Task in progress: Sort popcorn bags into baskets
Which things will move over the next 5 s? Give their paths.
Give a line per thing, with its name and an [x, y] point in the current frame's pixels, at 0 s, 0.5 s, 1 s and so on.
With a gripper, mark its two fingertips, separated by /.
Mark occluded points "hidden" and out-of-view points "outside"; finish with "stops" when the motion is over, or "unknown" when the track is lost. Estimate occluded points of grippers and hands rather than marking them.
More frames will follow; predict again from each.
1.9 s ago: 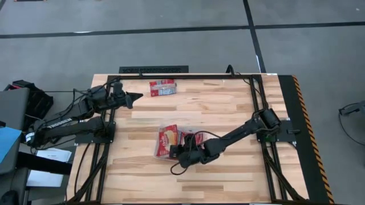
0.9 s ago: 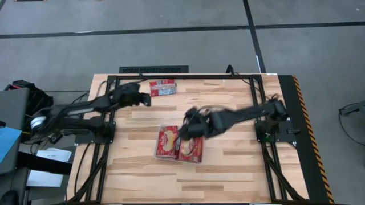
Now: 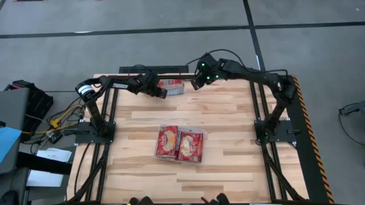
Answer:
red and blue popcorn bag: [171, 88] [178, 101] [180, 105] [182, 109] [183, 112] [184, 113] [186, 124] [189, 135] [190, 142] [190, 145] [190, 146]
robot's left gripper: [160, 99]/[160, 99] [165, 111]/[165, 111] [167, 116]/[167, 116] [168, 117]/[168, 117] [169, 116]/[169, 116] [167, 105]/[167, 105] [156, 93]/[156, 93] [155, 102]/[155, 102] [154, 106]/[154, 106] [154, 103]/[154, 104] [141, 96]/[141, 98]
robot's right gripper: [194, 83]/[199, 80] [189, 96]/[195, 94] [189, 96]/[195, 93] [187, 105]/[191, 101] [188, 114]/[189, 112] [190, 104]/[190, 104] [197, 109]/[197, 108] [198, 135]/[198, 135] [196, 149]/[197, 149] [195, 147]/[201, 148] [205, 129]/[209, 121]

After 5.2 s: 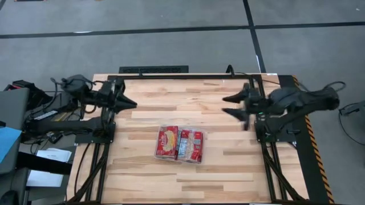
robot's left gripper: [137, 101]/[137, 103] [149, 109]/[148, 110] [146, 107]/[145, 108] [147, 110]/[146, 111] [148, 115]/[147, 116] [149, 118]/[149, 118] [143, 111]/[143, 112] stops
robot's right gripper: [220, 110]/[222, 100] [228, 109]/[227, 100] [243, 100]/[242, 93] [228, 109]/[228, 103] [225, 114]/[226, 107] stops

